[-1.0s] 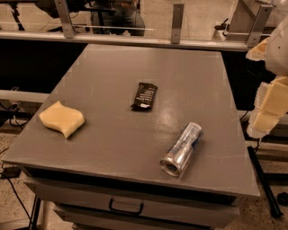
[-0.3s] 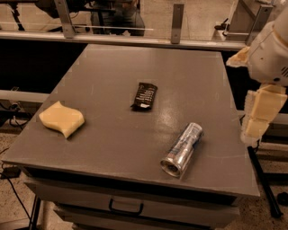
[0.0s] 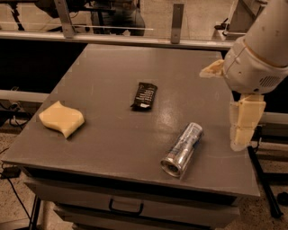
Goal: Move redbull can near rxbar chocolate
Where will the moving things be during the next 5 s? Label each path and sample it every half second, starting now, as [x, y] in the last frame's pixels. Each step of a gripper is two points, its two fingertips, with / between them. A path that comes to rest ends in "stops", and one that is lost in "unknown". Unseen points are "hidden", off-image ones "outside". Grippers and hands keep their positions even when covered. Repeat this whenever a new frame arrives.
silver and blue Red Bull can: [182, 150] [182, 150] [182, 150] [182, 150] [180, 147] [176, 131] [163, 112] [147, 100] [131, 93] [129, 92] [127, 87]
robot gripper: [200, 75]/[237, 149] [176, 91]/[230, 158] [168, 109]/[218, 161] [169, 128]/[204, 162] [171, 136]/[192, 157] [169, 120]/[188, 141] [159, 103]/[176, 121] [145, 91]/[159, 107] [131, 84]/[140, 100] [129, 83]/[137, 99] [129, 71]/[145, 102]

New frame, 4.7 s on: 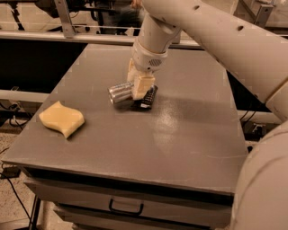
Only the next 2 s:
silver and blue Red Bull can: [129, 91] [127, 84] [120, 74] [113, 66] hidden
robot gripper: [128, 83]/[136, 99] [129, 65]/[150, 103] [134, 57]/[160, 101] [138, 55]/[167, 97] [139, 55]/[168, 97]

